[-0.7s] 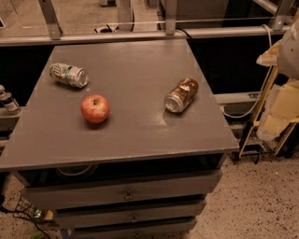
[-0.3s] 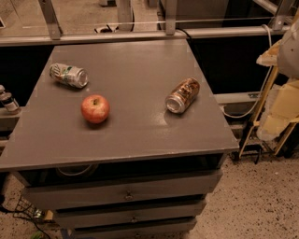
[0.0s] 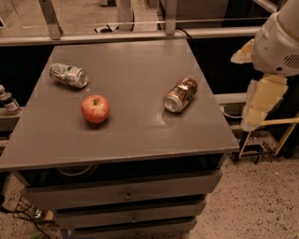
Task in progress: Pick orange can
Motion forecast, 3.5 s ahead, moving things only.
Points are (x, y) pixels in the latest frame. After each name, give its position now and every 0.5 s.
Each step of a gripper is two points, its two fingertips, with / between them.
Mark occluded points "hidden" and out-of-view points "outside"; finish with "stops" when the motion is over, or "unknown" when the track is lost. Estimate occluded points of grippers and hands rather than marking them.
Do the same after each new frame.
orange can: (180, 95) (181, 95) (181, 95) (181, 95) (181, 95) (180, 99) (178, 95) (178, 87)
robot gripper: (232, 61)/(246, 129) (195, 62)/(220, 120) (175, 65)/(206, 115) (169, 68)/(203, 113) (173, 72)/(207, 112) (176, 86)/(195, 110) (177, 85)/(191, 104) (177, 77)/(191, 96)

